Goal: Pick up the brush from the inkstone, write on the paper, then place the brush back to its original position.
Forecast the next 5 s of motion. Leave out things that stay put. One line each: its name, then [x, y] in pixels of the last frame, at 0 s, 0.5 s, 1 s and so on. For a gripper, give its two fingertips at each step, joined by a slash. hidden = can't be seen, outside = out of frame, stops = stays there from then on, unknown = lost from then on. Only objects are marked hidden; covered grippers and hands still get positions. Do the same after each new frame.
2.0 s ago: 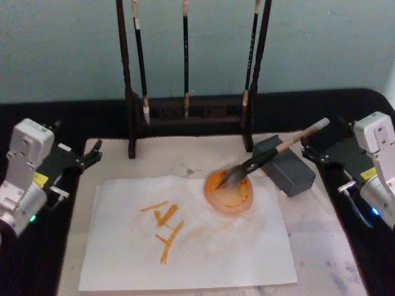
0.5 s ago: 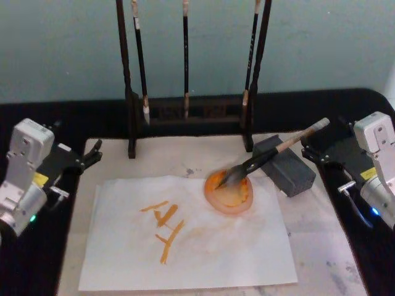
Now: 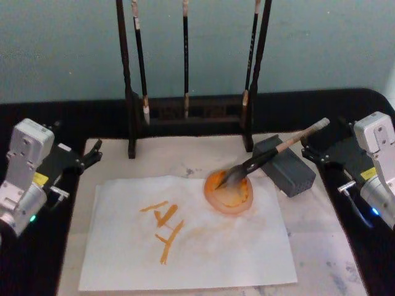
robot's right gripper: [302, 137]/[338, 117] [302, 138]/[337, 117] [300, 133]/[334, 122] [304, 132]/[332, 137] [301, 132]/[322, 147] [299, 123]/[316, 141] [292, 117]/[308, 137] [285, 116]/[300, 136] [287, 119]/[301, 140] stops

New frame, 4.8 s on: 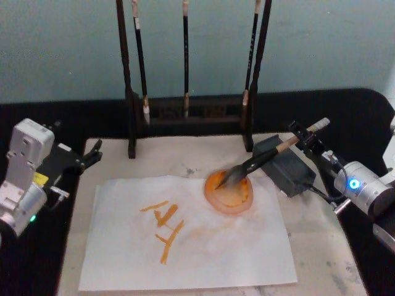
large calligraphy brush: [267, 157] [267, 157] [266, 155] [265, 151] [262, 143] [250, 133] [232, 133] [215, 140] [213, 155] [210, 166] [208, 173]
robot's right gripper: [288, 120]/[302, 141] [290, 124]/[299, 136] [294, 129]/[297, 133] [294, 129]/[297, 133] [292, 115]/[295, 118] [277, 97]/[281, 99] [246, 99]/[250, 98] [221, 111]/[226, 107] [216, 129]/[222, 124] [212, 144]/[217, 139] [206, 151]/[211, 145]

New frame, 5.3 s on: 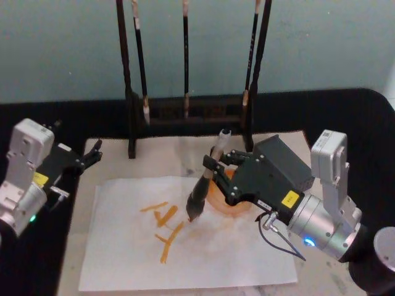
large calligraphy brush: [207, 176] [214, 180] [224, 180] [233, 179] [235, 168] [246, 143] [266, 131] [276, 138] [272, 149] [270, 156] [267, 161]
robot's right gripper: [206, 155]/[211, 149] [211, 159]/[217, 153] [221, 161]/[227, 155] [231, 161]/[236, 155] [235, 155]/[240, 149] [248, 119]/[253, 114] [287, 97]/[292, 97] [300, 109]/[304, 111] [299, 120]/[301, 124] [297, 130]/[299, 134] [296, 135]/[298, 139]

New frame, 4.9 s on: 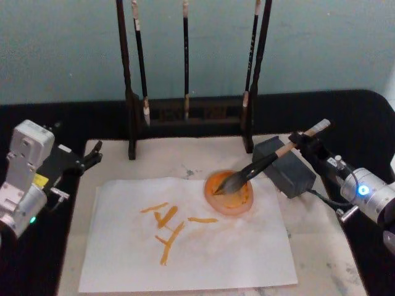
robot's right gripper: [295, 134]/[297, 138] [299, 135]/[301, 139] [299, 135]/[301, 139] [299, 137]/[301, 141] [299, 136]/[301, 140] [297, 133]/[301, 143] [294, 127]/[304, 148] [298, 127]/[309, 150] [318, 140]/[332, 162] [302, 133]/[335, 136] [280, 146]/[319, 133]

